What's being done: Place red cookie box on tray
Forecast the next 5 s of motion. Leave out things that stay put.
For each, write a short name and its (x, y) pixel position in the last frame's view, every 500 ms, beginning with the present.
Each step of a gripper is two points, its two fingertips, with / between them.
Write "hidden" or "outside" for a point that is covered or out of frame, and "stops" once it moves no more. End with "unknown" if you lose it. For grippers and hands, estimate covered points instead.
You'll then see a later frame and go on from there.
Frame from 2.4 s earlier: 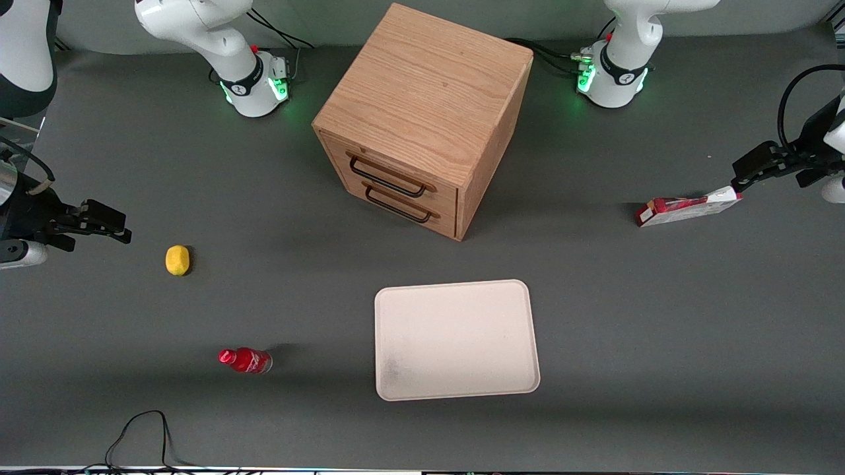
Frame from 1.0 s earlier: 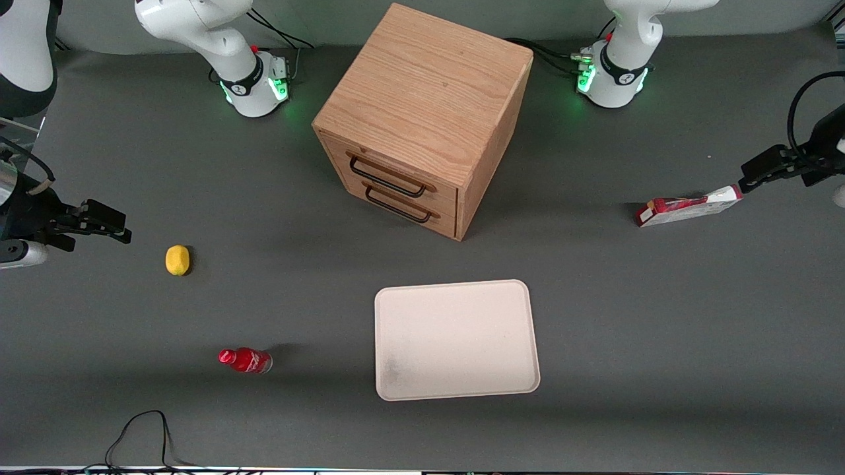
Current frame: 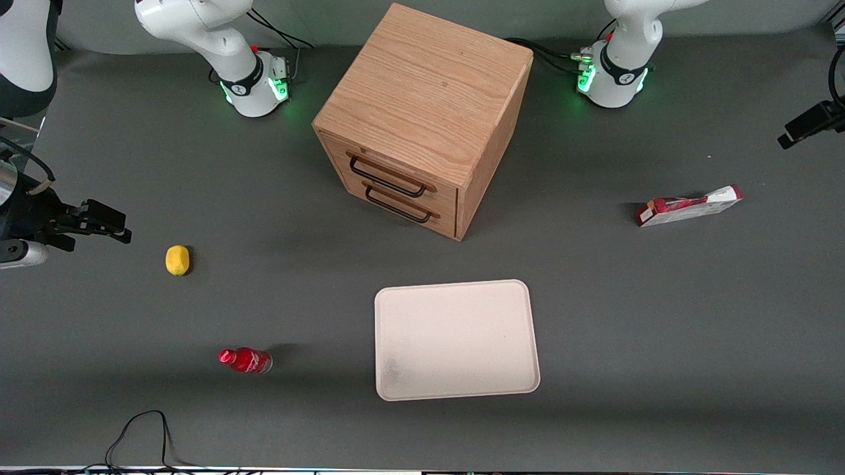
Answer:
gripper: (783, 144)/(834, 129) (771, 124)/(818, 107) (789, 135)/(808, 96) (804, 145)/(798, 100) (775, 180)/(764, 141) (746, 202)/(734, 166) (724, 217)/(713, 184) (709, 222)/(699, 190) (700, 224)/(691, 193) (692, 214)/(689, 204) (695, 207)/(695, 206)

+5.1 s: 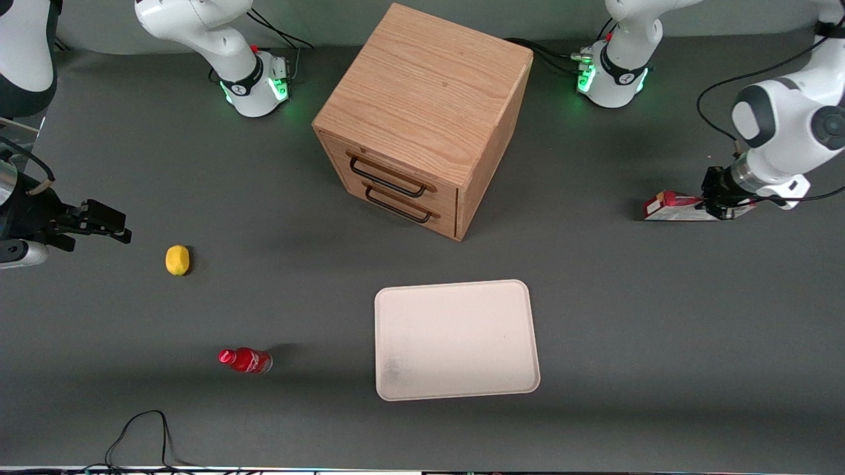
red cookie box: (698, 207) (749, 187) (809, 162) (803, 190) (734, 250) (639, 279) (577, 280) (526, 276) (519, 294) (521, 316) (518, 323)
gripper: (700, 207)/(699, 205) (755, 189)/(755, 187) (841, 157)/(840, 155) (826, 185)/(826, 182) (740, 252)/(740, 250) (627, 283)/(628, 282) (556, 283)/(558, 282) (514, 274)/(516, 274) (515, 288)/(517, 288) (519, 316)/(520, 315) (514, 322)/(516, 322)

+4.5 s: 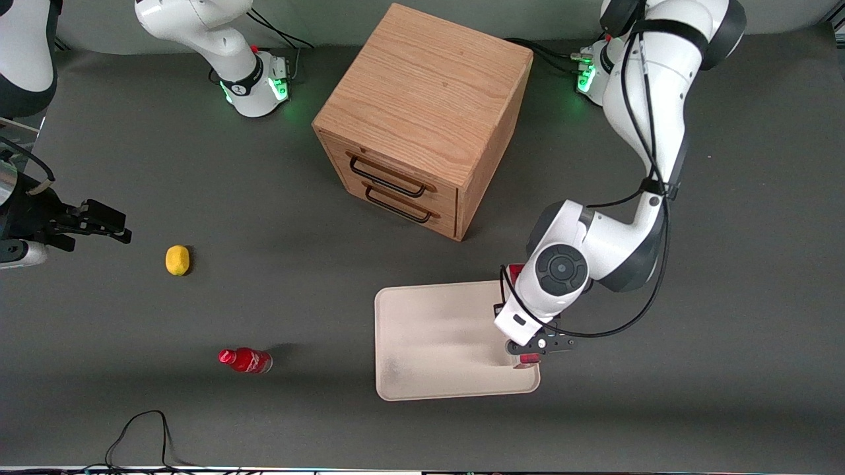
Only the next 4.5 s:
gripper: (518, 316)/(520, 316) (514, 322)/(516, 322) (513, 324)/(518, 324) (499, 328)/(536, 324) (527, 294)/(575, 286) (553, 240)/(610, 231) (644, 235)/(701, 220) (727, 203)/(787, 196) (745, 207)/(803, 201) (745, 195)/(806, 190)

